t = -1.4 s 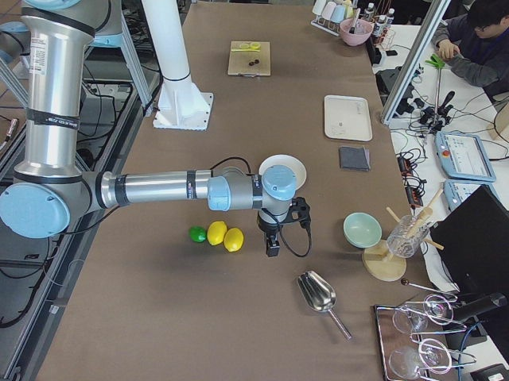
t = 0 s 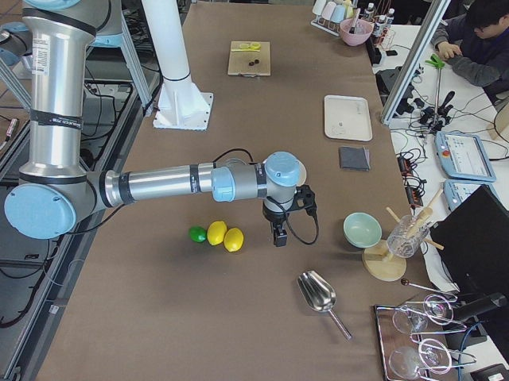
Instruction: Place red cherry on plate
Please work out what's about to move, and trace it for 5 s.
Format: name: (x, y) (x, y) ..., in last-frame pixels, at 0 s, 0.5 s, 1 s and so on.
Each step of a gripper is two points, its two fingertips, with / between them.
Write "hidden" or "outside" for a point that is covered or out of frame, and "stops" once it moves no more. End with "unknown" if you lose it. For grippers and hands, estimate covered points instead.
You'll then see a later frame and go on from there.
round white plate: (282, 174) (282, 174) (282, 174) (282, 174) (282, 174) (282, 174) (286, 163) (293, 145) (287, 126) (279, 112) (279, 112)
robot's left gripper: outside outside outside outside outside outside outside outside outside outside (294, 12)/(291, 16)
robot's right gripper: (269, 218)/(276, 243) (275, 218)/(284, 243) (293, 200)/(297, 224) (300, 182)/(301, 202) (294, 181)/(293, 197) (283, 189)/(281, 200) (280, 190)/(280, 191) (287, 167)/(287, 168) (281, 129)/(280, 130) (276, 113)/(273, 119) (303, 110)/(297, 127)

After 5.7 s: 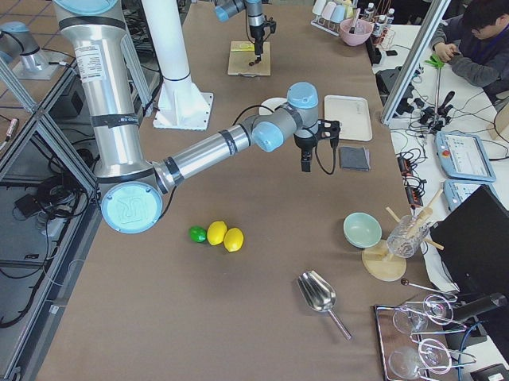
dark red cherry: (251, 64) (252, 64) (252, 64) (255, 70) (258, 76) (265, 91) (268, 103) (269, 110) stops
dark red cherry: (257, 61) (258, 62) (258, 63) (261, 68) (265, 74) (271, 90) (275, 101) (275, 106) stops
robot's left gripper: (261, 53)/(259, 60) (253, 56)/(250, 62) (249, 62)/(249, 63) (251, 63)/(251, 63) (256, 72)/(256, 72) (263, 89)/(263, 89) (269, 94)/(269, 96) (283, 67)/(282, 74) (302, 18)/(297, 28) outside outside
robot's right gripper: (309, 149)/(308, 170) (308, 155)/(306, 176) (307, 157)/(306, 178) (307, 157)/(306, 178) (306, 159)/(304, 180) (304, 165)/(302, 186) (304, 166)/(301, 187) (293, 181)/(288, 202) (278, 212)/(279, 235) (264, 237)/(268, 263) (258, 245)/(259, 273)

